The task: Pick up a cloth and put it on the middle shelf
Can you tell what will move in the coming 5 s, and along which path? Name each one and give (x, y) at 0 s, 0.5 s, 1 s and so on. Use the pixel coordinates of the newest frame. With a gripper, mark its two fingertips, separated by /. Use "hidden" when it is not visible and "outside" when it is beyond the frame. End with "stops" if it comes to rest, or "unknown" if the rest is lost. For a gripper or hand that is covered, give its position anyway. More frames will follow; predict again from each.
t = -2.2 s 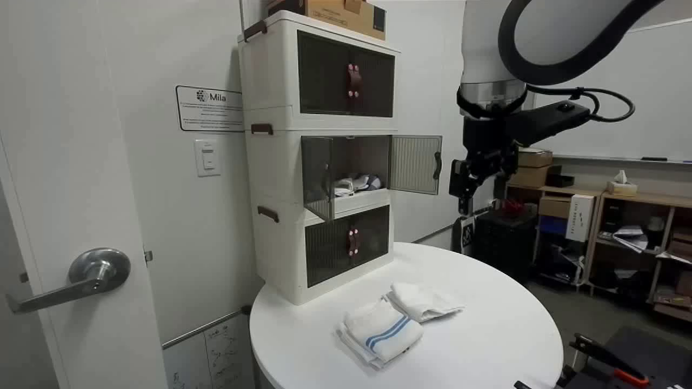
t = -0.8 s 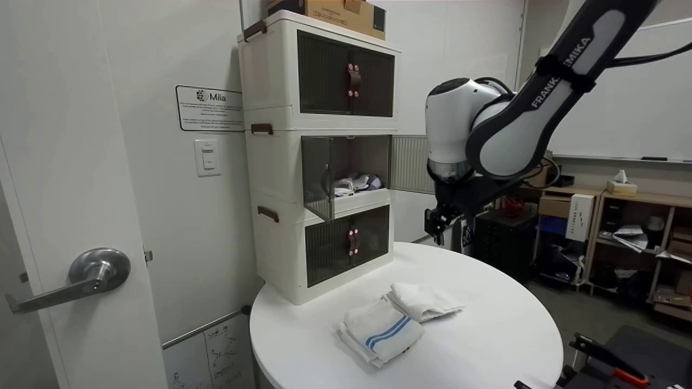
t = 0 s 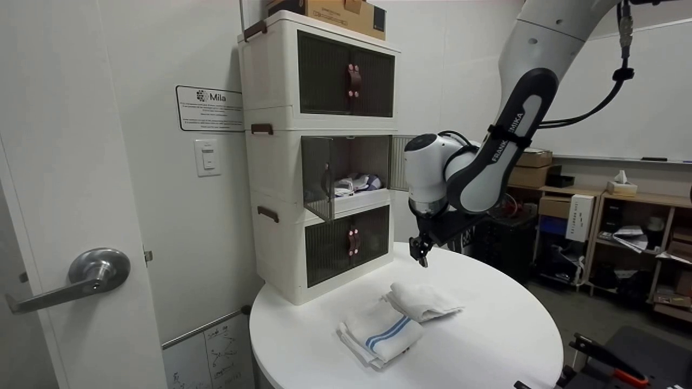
white blue-striped cloth: (424, 299) (424, 299) (424, 299) (424, 299) (424, 299) (424, 299) (424, 299) (425, 300) (424, 299) (414, 287) (404, 269)
white blue-striped cloth: (422, 305) (422, 305) (422, 305) (422, 305) (422, 305) (422, 305) (422, 305) (422, 305) (420, 304) (410, 297) (398, 285)
gripper: (448, 249)/(424, 265) (447, 249)/(423, 264) (450, 250)/(426, 266) (446, 253)/(424, 268) (434, 263)/(414, 279) (421, 276)/(403, 291) (412, 285)/(393, 298) (410, 292)/(392, 304) (410, 296)/(402, 303) (396, 279)/(394, 281) (394, 251)/(392, 253)

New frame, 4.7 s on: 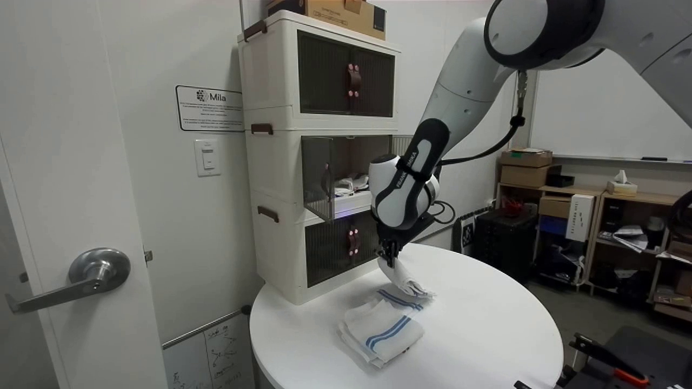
white blue-striped cloth: (405, 277) (402, 261) (396, 247) (393, 243) (406, 260) (407, 275) (406, 283) (405, 290) (405, 296) stops
white blue-striped cloth: (402, 292) (394, 279) (387, 270) (385, 269) (394, 280) (397, 292) (397, 296) stops
gripper: (393, 265)/(391, 266) (395, 243)/(393, 245) (394, 227)/(392, 228) (388, 222)/(386, 223) (400, 243)/(399, 245) (402, 265)/(402, 268) (403, 270)/(402, 273) (404, 268)/(402, 284) (405, 273)/(403, 293) (406, 281)/(405, 289) (404, 281)/(403, 283)

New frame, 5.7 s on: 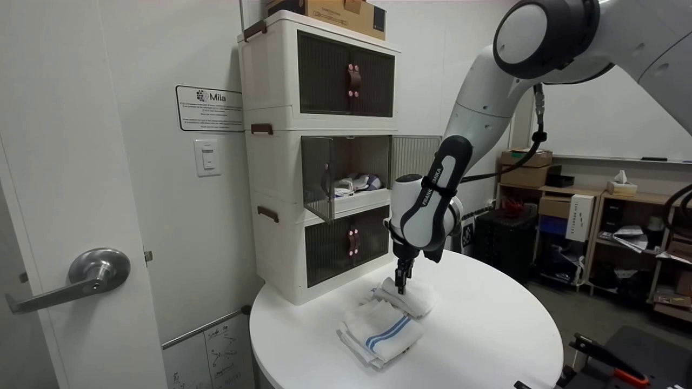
white blue-striped cloth: (405, 296) (405, 296) (403, 297) (397, 293) (378, 269) (371, 231) (378, 200) (373, 189) (367, 178) (362, 167) (359, 167)
white blue-striped cloth: (397, 300) (397, 300) (395, 301) (389, 300) (378, 294) stops
gripper: (407, 278)/(401, 293) (409, 281)/(402, 299) (407, 288)/(403, 299) (393, 294)/(392, 296) (372, 264)/(371, 265) (385, 216)/(383, 217) (391, 187)/(389, 187) (394, 165)/(392, 165) (371, 156)/(368, 156) (364, 148)/(361, 148) (364, 153)/(362, 153)

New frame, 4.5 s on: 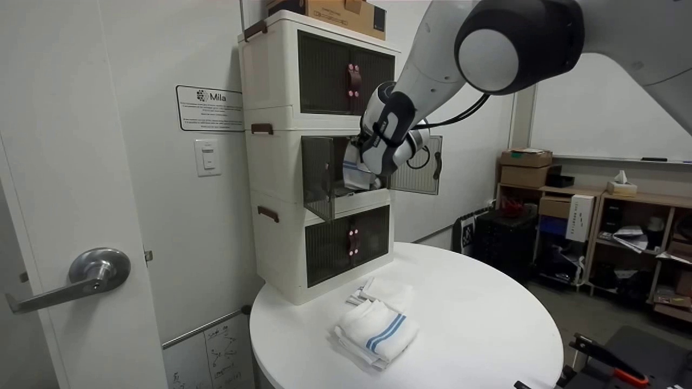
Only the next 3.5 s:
white blue-striped cloth: (362, 168) (360, 167) (351, 171) (348, 176) (350, 178) stops
gripper: (364, 148)/(362, 149) (365, 152)/(362, 152) (359, 169)/(357, 169) (361, 171)/(348, 175) (354, 170)/(333, 177) (381, 174)/(360, 180) (399, 187)/(378, 194) (444, 163)/(424, 170)

